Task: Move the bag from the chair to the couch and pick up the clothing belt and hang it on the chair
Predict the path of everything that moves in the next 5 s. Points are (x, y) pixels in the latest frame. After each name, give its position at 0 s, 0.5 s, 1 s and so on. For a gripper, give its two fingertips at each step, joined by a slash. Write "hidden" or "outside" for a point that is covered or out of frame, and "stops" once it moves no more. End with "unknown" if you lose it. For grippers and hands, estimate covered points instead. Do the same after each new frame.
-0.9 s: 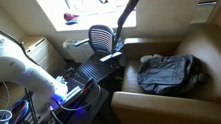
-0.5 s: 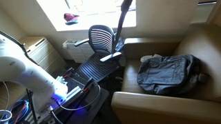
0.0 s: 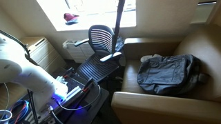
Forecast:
dark brown belt: (118, 23) (124, 21) (169, 30) (159, 30) (128, 27) (109, 25) (105, 27) (104, 28) (104, 28) (105, 28) (106, 28)
gripper: outside outside outside outside outside outside outside (70, 8)/(70, 8) (65, 0)/(65, 0) outside outside

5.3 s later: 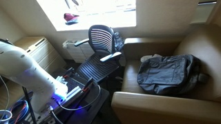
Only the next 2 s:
dark brown belt: (106, 28) (109, 29) (115, 37) (121, 47) (125, 53)
gripper: outside outside outside/(82, 5) (70, 16)/(76, 22) (69, 18)/(76, 25)

